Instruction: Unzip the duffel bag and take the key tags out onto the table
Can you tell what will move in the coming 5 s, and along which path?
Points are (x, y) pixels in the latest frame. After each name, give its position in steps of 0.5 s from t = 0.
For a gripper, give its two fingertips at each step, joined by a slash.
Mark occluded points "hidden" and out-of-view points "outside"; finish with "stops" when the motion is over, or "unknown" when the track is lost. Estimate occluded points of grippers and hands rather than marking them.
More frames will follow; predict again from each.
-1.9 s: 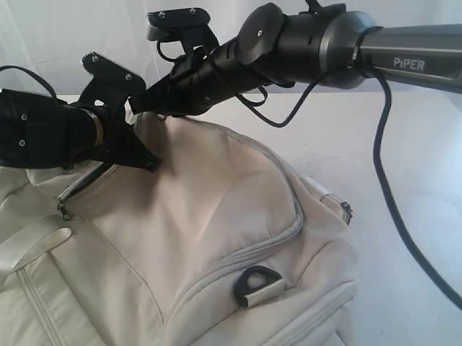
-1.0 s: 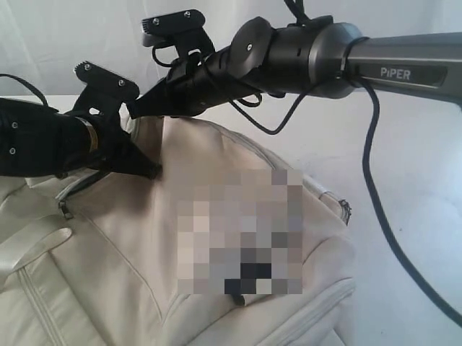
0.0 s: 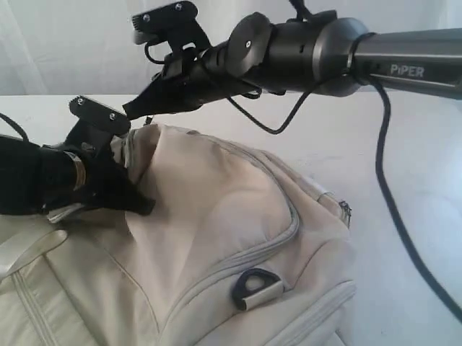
beige duffel bag: (162, 259) (162, 257) (161, 255) (160, 254) (160, 254) (147, 257) (124, 261) (131, 239) (175, 208) (199, 204) (200, 213)
left gripper: (149, 213)/(154, 203) (122, 186)/(127, 176) (94, 159)/(100, 149) (67, 182)/(74, 169) (41, 281)/(49, 260) (38, 311)/(47, 283) (51, 296)/(60, 260) (61, 290)/(65, 252) (65, 272)/(68, 233) (64, 222)/(67, 189) (60, 174)/(54, 151)
right gripper: (129, 118)/(125, 107) (135, 124)/(130, 113) (140, 131)/(135, 118) (161, 142)/(162, 134) (206, 160)/(223, 166) (197, 179)/(211, 182) (152, 198)/(152, 190) (146, 159)/(139, 144) (193, 111)/(187, 96) (201, 134)/(208, 127) (165, 218)/(200, 233)

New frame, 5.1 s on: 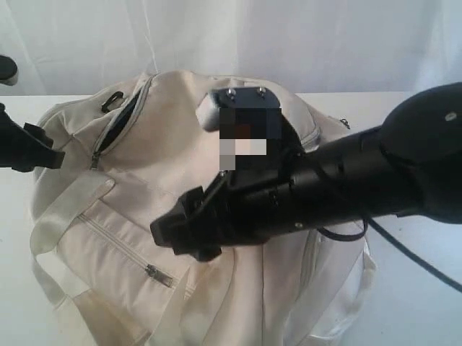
beige duffel bag: (201, 215) (201, 215) (201, 215) (202, 212) (226, 203) (240, 207) (238, 221) (236, 227) stops
left gripper: (59, 164)/(52, 143) (80, 154)/(84, 146) (83, 156)/(87, 147) (79, 163)/(82, 154) (108, 212)/(114, 201) (127, 234)/(141, 216) (121, 221)/(148, 195) (100, 193)/(119, 166) (102, 165)/(108, 141) (144, 148)/(143, 127) (141, 158)/(144, 147)
right gripper: (157, 234)/(199, 254) (128, 314)/(173, 337) (242, 281)/(274, 323) (290, 257)/(290, 260) (305, 210)/(299, 192) (310, 162)/(305, 145) (304, 138)/(299, 120) (228, 193)/(229, 163) (138, 276)/(147, 241) (85, 330)/(97, 308) (117, 344)/(131, 332)

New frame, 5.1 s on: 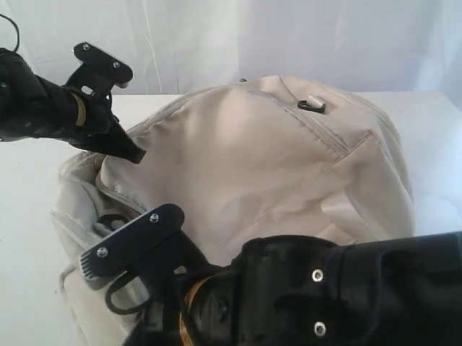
beige duffel bag: (237, 225) (263, 205) (263, 202) (244, 208) (225, 214) (206, 220) (168, 211) (165, 214) (166, 221) (166, 227) (166, 228)
left gripper: (139, 161)/(144, 152) (92, 151)/(96, 140) (113, 168)/(115, 154) (109, 171)/(112, 157) (104, 174)/(108, 160) (100, 177)/(104, 163) (39, 213)/(42, 190) (52, 256)/(68, 215) (58, 232)/(90, 178) (66, 205)/(107, 147) (108, 230)/(133, 184)
right gripper: (126, 345)/(141, 335) (246, 291)/(241, 276) (279, 247)/(272, 226) (273, 250)/(266, 228) (267, 253)/(260, 229) (261, 256)/(253, 231) (254, 185)/(247, 166) (266, 179)/(261, 166) (282, 171)/(278, 158) (283, 175)/(277, 156) (231, 248)/(214, 212)

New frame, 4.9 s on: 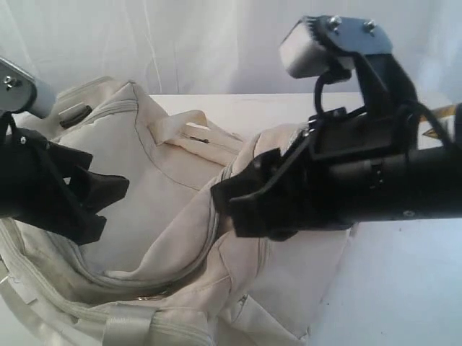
left gripper: (98, 232)/(126, 185) (147, 223)/(160, 181) (153, 223)/(165, 181) (152, 227)/(164, 186) (151, 235)/(168, 191) (152, 244)/(177, 194) (153, 262)/(187, 209) (160, 309)/(199, 262) (185, 304)/(209, 264) (202, 291)/(208, 245) (180, 302)/(191, 248)
right gripper: (238, 227)/(217, 192) (204, 333)/(206, 292) (215, 314)/(217, 278) (190, 270)/(202, 231) (178, 234)/(190, 201) (180, 200)/(184, 175) (183, 173)/(179, 155) (182, 171)/(178, 153) (179, 165)/(175, 146) (180, 163)/(178, 147) (184, 164)/(181, 147)

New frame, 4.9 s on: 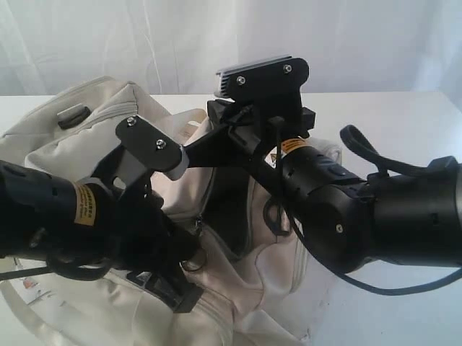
beige duffel bag: (166, 227) (166, 227) (166, 227) (166, 227) (165, 227) (165, 227) (170, 230) (201, 244) (239, 252) stops
left gripper: (192, 304)/(201, 252) (130, 294)/(150, 231) (111, 288)/(137, 220) (109, 280)/(131, 214) (70, 274)/(84, 210) (31, 268)/(36, 206) (5, 244)/(0, 186) (5, 192)/(2, 143) (2, 171)/(4, 159) (18, 184)/(19, 154) (55, 196)/(59, 165)
right gripper: (183, 165)/(180, 149) (188, 159)/(185, 139) (197, 251)/(183, 212) (182, 317)/(172, 266) (190, 323)/(185, 263) (199, 328)/(199, 259) (236, 335)/(237, 261) (342, 338)/(328, 264) (394, 314)/(392, 253) (338, 250)/(394, 227) (387, 325)/(429, 329)

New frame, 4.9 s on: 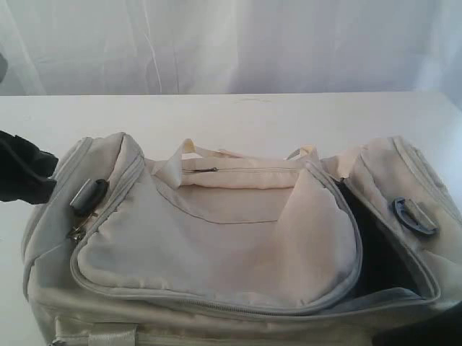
beige duffel bag: (242, 252) (242, 252) (242, 252) (236, 254) (232, 252) (242, 241) (240, 240) (238, 238) stops
left gripper: (51, 195)/(56, 162) (72, 203)/(74, 176) (87, 208)/(96, 184) (91, 219)/(104, 199) (75, 250)/(92, 224) (54, 297)/(81, 250) (69, 283)/(98, 237) (84, 269)/(115, 224) (100, 254)/(132, 210) (100, 239)/(122, 201) (101, 227)/(116, 193)
right gripper: (377, 340)/(426, 342) (426, 263)/(440, 278) (380, 269)/(387, 265) (343, 257)/(343, 241) (318, 199)/(314, 183) (290, 112)/(286, 101) (275, 142)/(296, 126) (260, 172)/(307, 151) (245, 202)/(318, 177) (260, 255)/(307, 225) (310, 257)/(326, 221)

